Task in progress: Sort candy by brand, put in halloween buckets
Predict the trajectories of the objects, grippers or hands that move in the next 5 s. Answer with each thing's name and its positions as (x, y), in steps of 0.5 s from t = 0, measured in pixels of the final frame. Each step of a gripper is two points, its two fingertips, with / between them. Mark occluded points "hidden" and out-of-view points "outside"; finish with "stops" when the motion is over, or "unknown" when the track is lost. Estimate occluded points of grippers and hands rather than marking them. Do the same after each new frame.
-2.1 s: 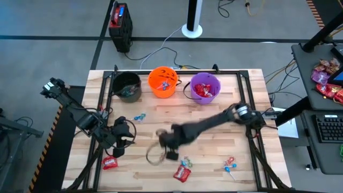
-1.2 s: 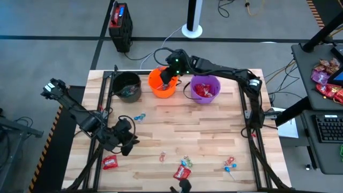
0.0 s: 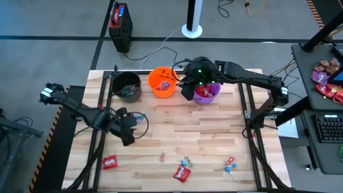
teal candy in clear wrapper: (142, 117) (142, 117) hidden hidden (154, 125) hidden hidden hidden hidden hidden (127, 87)
robot's left gripper: (135, 125)/(136, 129) (143, 117)/(145, 120) (144, 116)/(147, 120) (146, 122)/(148, 125) (153, 128)/(153, 128) (149, 108)/(149, 108) (119, 72)/(119, 72) (122, 77)/(122, 77) (124, 80)/(124, 80) (123, 75)/(125, 77) (128, 102)/(129, 105)
robot's right gripper: (179, 86)/(181, 81) (182, 91)/(185, 87) stops

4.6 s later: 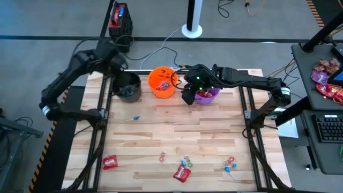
small blue lollipop: (135, 118) (135, 118) (135, 118) (135, 118) hidden (148, 127) hidden hidden hidden hidden hidden
robot's left gripper: (126, 75)/(128, 77) (129, 107)/(130, 111) (134, 120)/(134, 121) (132, 117)/(133, 118) (133, 117)/(135, 121) (143, 127)/(145, 130) (147, 124)/(150, 126) (147, 128)/(154, 129) (148, 129)/(152, 130) (154, 131)/(154, 131) (160, 97)/(160, 97)
robot's right gripper: (181, 92)/(184, 88) (182, 92)/(184, 88) (182, 93)/(184, 88) (182, 93)/(184, 88) (182, 94)/(184, 89) (184, 95)/(187, 90) (184, 95)/(187, 90) (184, 97)/(186, 91) (185, 100)/(186, 94) (188, 102)/(190, 97) (193, 95)/(195, 89)

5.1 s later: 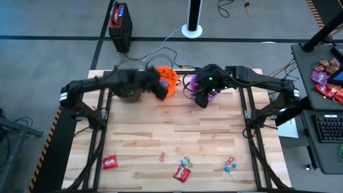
red candy in clear wrapper: (230, 161) (230, 161) (230, 161) (230, 161) (230, 161) (230, 161) hidden hidden hidden (182, 103) (169, 101)
robot's left gripper: (161, 87)/(161, 87) (160, 74)/(160, 75) (156, 77)/(159, 79) (157, 108)/(159, 110) (148, 124)/(148, 128) (150, 126)/(150, 129) (150, 125)/(150, 129) (150, 122)/(150, 125) (151, 125)/(151, 128) (153, 117)/(153, 120) (161, 107)/(161, 111)
robot's right gripper: (192, 95)/(194, 90) (190, 97)/(193, 92) (191, 101)/(194, 97) (209, 139)/(212, 134) (226, 157)/(231, 154) (230, 160)/(236, 159) (229, 160)/(235, 160) (221, 157)/(226, 157) (209, 142)/(210, 142) (181, 101)/(181, 101) (169, 97)/(169, 97)

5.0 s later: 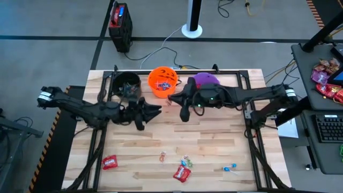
red candy in clear wrapper: (169, 101) (166, 98) (164, 98) (163, 99) (163, 96) (162, 91) hidden hidden hidden hidden hidden
robot's left gripper: (161, 107)/(161, 111) (162, 99)/(162, 102) (163, 97)/(164, 100) (163, 97)/(164, 98) (163, 97)/(163, 97) (153, 84)/(153, 84) (121, 77)/(121, 77) (121, 76)/(123, 77) (124, 73)/(127, 75) (139, 100)/(139, 103) (142, 108)/(143, 113)
robot's right gripper: (169, 97)/(169, 97) (164, 96)/(164, 96) (164, 95)/(164, 94) (163, 97)/(163, 96) (164, 96)/(166, 91) (169, 89)/(174, 82) (173, 93)/(177, 87) (179, 99)/(184, 92) (187, 130)/(190, 123) (191, 171)/(191, 164) (184, 178)/(184, 175)

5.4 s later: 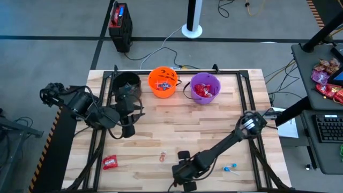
robot's right gripper: (182, 177)/(181, 171) (179, 171)/(178, 165) (172, 160)/(172, 160) (185, 98)/(185, 97) (206, 85)/(208, 84) (202, 94)/(207, 91) (210, 159)/(215, 153) (239, 185)/(242, 177) (230, 181)/(232, 174) (228, 176)/(228, 173) (218, 167)/(218, 167)

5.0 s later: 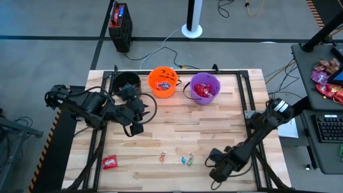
blue barrel-shaped lollipop: hidden (220, 159) hidden hidden (194, 128) (174, 89) (162, 70) (163, 82) (163, 86) stops
robot's left gripper: (149, 107)/(150, 111) (149, 107)/(150, 111) (149, 107)/(150, 111) (149, 107)/(150, 111) (149, 105)/(150, 109) (144, 93)/(145, 97) (141, 88)/(142, 92) (140, 87)/(142, 91) (125, 137)/(127, 140) (113, 160)/(114, 161) (111, 156)/(116, 161)
robot's right gripper: (218, 167)/(218, 167) (223, 163)/(224, 163) (218, 165)/(221, 160) (217, 161)/(217, 160) (193, 130)/(193, 130) (171, 66)/(171, 66) (159, 67)/(159, 67) (160, 70)/(162, 67) (187, 92)/(188, 89) (193, 100)/(194, 96) (192, 106)/(194, 102)

